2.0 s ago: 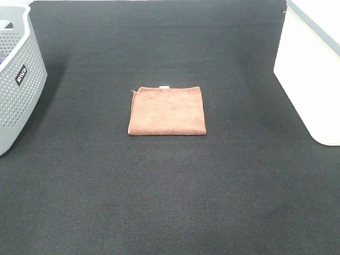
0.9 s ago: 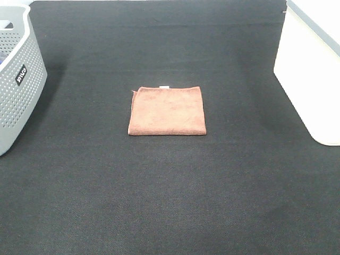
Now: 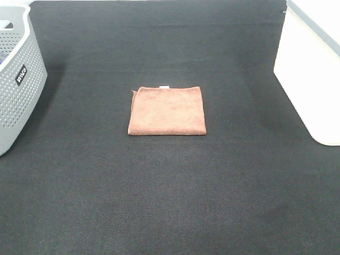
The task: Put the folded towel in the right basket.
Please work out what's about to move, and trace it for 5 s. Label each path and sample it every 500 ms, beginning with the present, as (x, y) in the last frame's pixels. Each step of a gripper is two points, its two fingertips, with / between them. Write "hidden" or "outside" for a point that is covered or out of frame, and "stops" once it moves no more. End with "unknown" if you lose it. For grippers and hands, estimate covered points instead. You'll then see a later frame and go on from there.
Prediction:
black robot gripper: outside outside outside outside outside outside (293, 31)/(328, 34) (211, 50)/(250, 58) (191, 82)/(223, 91) (181, 101)/(210, 108) (190, 98)/(216, 107)

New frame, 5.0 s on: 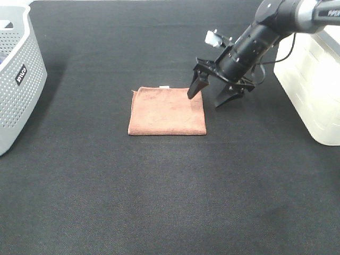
folded orange towel: (167, 112) (167, 111) (165, 110) (191, 75) (218, 39) (249, 5) (328, 5) hidden hidden hidden hidden
black robot gripper: (190, 98)/(216, 107) (184, 104)/(206, 111) (184, 101)/(191, 99) outside outside outside outside outside outside outside outside

